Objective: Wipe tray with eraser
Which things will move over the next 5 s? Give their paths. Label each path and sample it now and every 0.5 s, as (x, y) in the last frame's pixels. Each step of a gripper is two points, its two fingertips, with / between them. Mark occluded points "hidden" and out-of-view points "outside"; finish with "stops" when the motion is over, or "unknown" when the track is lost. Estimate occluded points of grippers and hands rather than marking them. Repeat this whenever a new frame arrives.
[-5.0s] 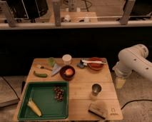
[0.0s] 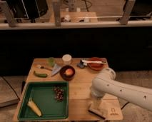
wooden block eraser: (97, 111) (97, 111) (97, 111) (97, 111) (97, 111) (98, 110) (98, 109) (99, 108) (99, 108) (100, 107) (100, 106)
robot's right gripper: (95, 108)/(90, 90) (94, 110)/(90, 92) (95, 110)/(91, 92) (94, 112)/(90, 94) (95, 116)/(91, 98) (95, 121)/(94, 101) (96, 120)/(99, 102) (95, 117)/(99, 102) (96, 113)/(99, 103) (99, 107)/(100, 105) (99, 108)/(100, 103)

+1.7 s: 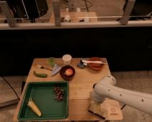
wooden block eraser: (97, 111) (98, 110) (98, 110) (99, 109) (99, 108) (100, 107) (100, 107) (100, 105) (98, 104) (95, 103) (93, 101)
robot's right gripper: (95, 113)/(91, 95) (95, 119)/(92, 100) (96, 121)/(97, 102) (96, 119)/(100, 102) (96, 114)/(99, 102) (97, 111)/(99, 104) (99, 108)/(100, 105) (99, 109)/(101, 101) (100, 106)/(101, 103) (101, 106)/(102, 101) (101, 103)/(102, 102)

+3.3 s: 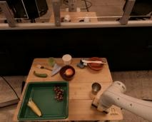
wooden block eraser: (100, 106) (98, 105) (96, 103) (94, 102) (92, 100) (90, 99) (88, 97) (86, 96) (84, 94) (82, 93) (80, 91)
robot's right gripper: (99, 108)/(100, 103) (100, 107)/(101, 103) (101, 105)/(102, 102) (101, 104)/(101, 102) (101, 102)/(102, 100) (99, 99)/(99, 98) (95, 98)/(95, 97) (90, 97)/(90, 96) (86, 94)/(86, 93) (82, 94)/(82, 92) (78, 92)/(78, 91)

